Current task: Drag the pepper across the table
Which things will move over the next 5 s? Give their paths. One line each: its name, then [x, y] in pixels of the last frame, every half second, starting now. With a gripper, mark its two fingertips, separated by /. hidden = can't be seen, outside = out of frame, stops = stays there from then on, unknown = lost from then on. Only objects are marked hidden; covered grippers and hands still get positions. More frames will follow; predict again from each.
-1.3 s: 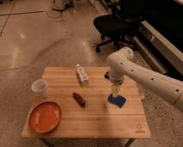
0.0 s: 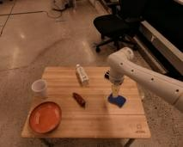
dark red pepper: [79, 100] [79, 100] [79, 100] [79, 100] [79, 100] [79, 100] [79, 100] [79, 100] [80, 99] [87, 99] [94, 99]
robot's right gripper: [113, 95]/[109, 78] [113, 95]/[109, 78] [113, 95]/[109, 78] [108, 103]/[105, 86] [93, 109]/[93, 91] [82, 110]/[83, 93] [79, 110]/[81, 95] [81, 103]/[82, 98] [84, 100]/[85, 99] [92, 99]/[92, 98] [99, 99]/[99, 98]

